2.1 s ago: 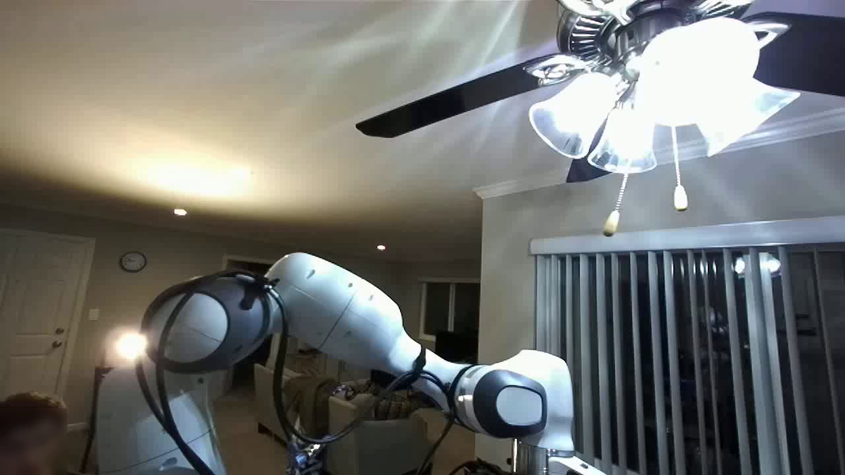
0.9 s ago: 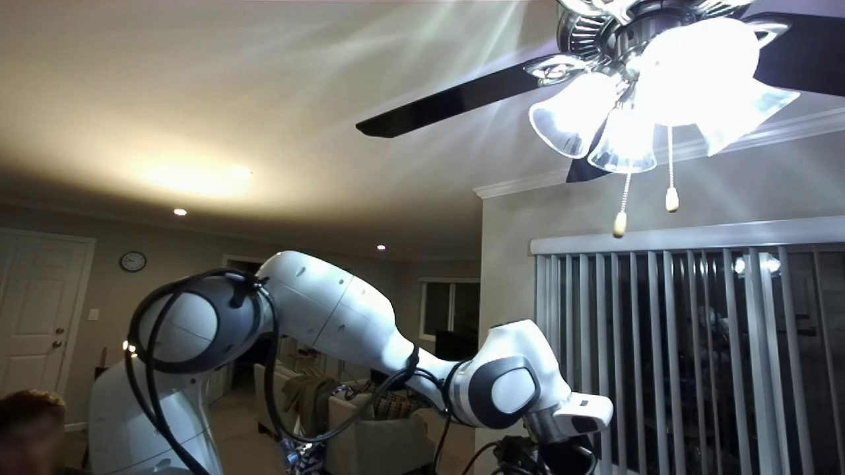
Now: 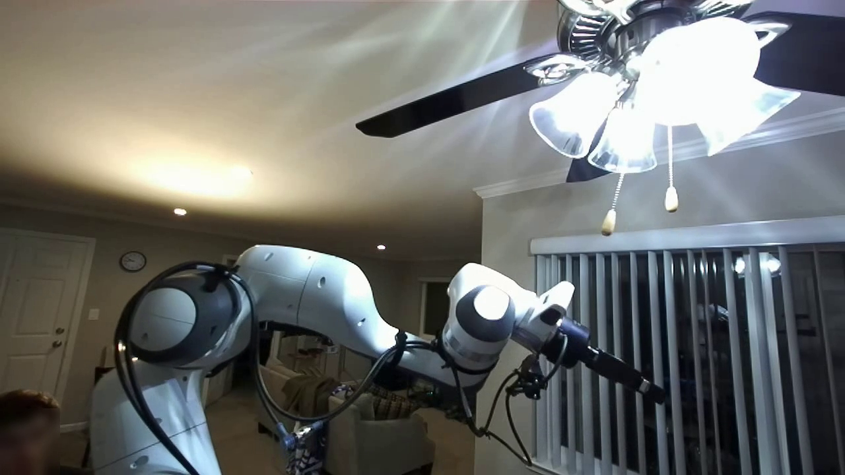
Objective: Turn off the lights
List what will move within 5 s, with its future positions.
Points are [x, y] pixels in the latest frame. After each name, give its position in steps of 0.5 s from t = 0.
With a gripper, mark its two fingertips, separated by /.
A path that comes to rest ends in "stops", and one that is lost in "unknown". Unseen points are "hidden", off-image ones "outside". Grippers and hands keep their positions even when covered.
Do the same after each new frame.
long pull chain with wooden knob: [614, 208] [685, 204] [687, 204] [680, 205] [630, 208] [682, 203] [645, 208] [665, 204] [642, 207] [679, 205] [668, 206]
gripper: [663, 402]/[640, 390] [650, 354]/[634, 349] [635, 335]/[624, 332] [607, 297]/[604, 302] [602, 291]/[600, 297] [586, 229]/[589, 238] [576, 172]/[581, 185] [605, 177]/[611, 190] [641, 204]/[646, 215] [651, 210]/[656, 221] [663, 215]/[665, 223]

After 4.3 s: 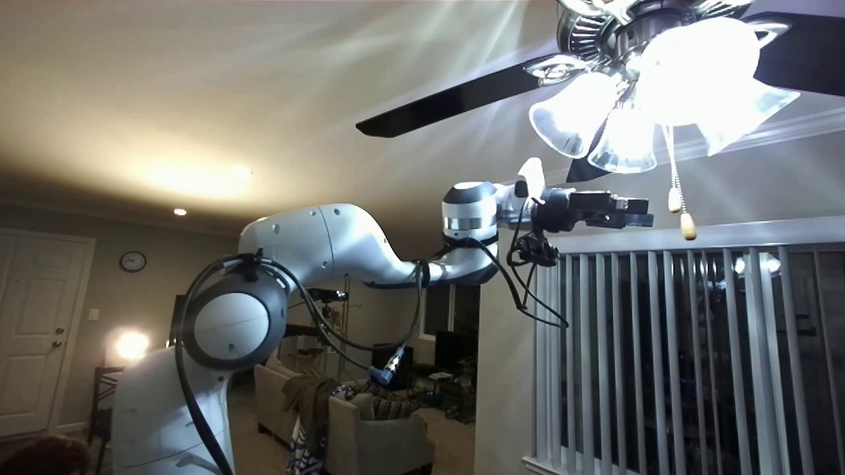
long pull chain with wooden knob: [683, 205] [672, 205] [661, 206] [654, 207] [661, 206] [648, 202] [657, 203] [654, 206] stops
gripper: [649, 207]/[654, 218] [659, 214]/[662, 223] [665, 217]/[667, 224] [655, 218]/[657, 228] [657, 217]/[659, 226] [657, 197]/[660, 207] [673, 205]/[675, 214] [686, 212]/[686, 220] [694, 215]/[694, 219] stops

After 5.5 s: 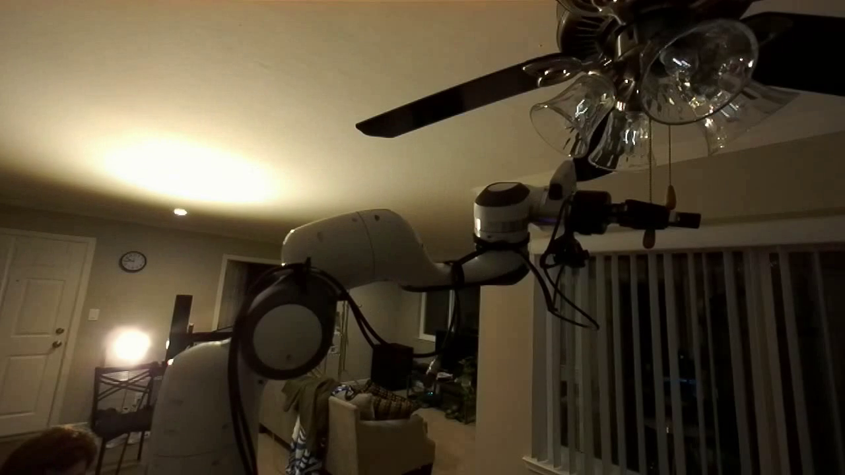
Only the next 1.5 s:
gripper: [701, 220]/[701, 221] [705, 220]/[705, 220] [703, 221]/[704, 227] [687, 237]/[690, 245]

